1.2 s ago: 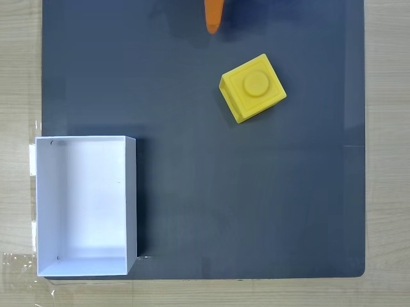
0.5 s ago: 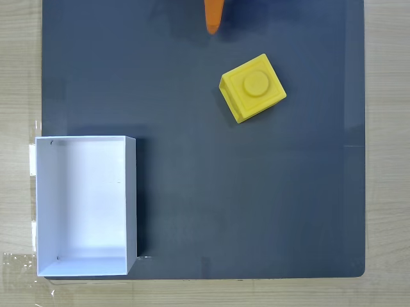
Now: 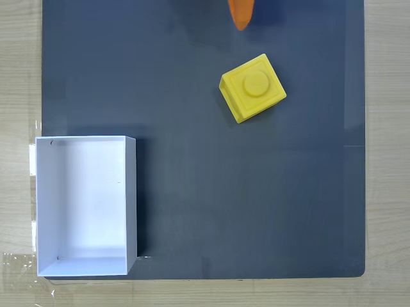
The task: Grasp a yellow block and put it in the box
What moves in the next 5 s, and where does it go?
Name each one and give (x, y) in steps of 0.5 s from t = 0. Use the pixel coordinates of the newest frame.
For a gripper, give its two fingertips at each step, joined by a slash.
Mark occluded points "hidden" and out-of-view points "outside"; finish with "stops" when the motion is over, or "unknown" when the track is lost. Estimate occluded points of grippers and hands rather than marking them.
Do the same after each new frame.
yellow block: (252, 88) (252, 88) (252, 88) (252, 89) (251, 93) (250, 97) (227, 181) (47, 225) (70, 207) (81, 208) (82, 209)
gripper: (240, 30)/(241, 31) (276, 28)/(279, 30) (235, 28)/(285, 75) (230, 59)/(272, 103) (235, 68)/(272, 111) (237, 74)/(258, 99) (210, 165)/(234, 203) (62, 201)/(52, 240) (88, 189)/(82, 223) (79, 182)/(66, 237) (66, 191)/(50, 260)

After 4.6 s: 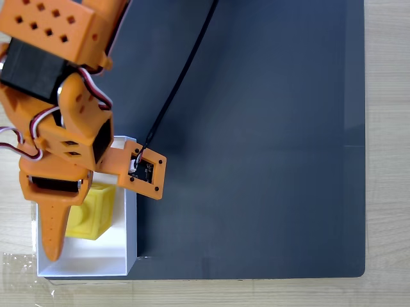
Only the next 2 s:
gripper: (79, 182)/(67, 243) (61, 190)/(45, 260) (122, 83)/(121, 85) (202, 20)/(203, 22) (202, 32)/(202, 33)

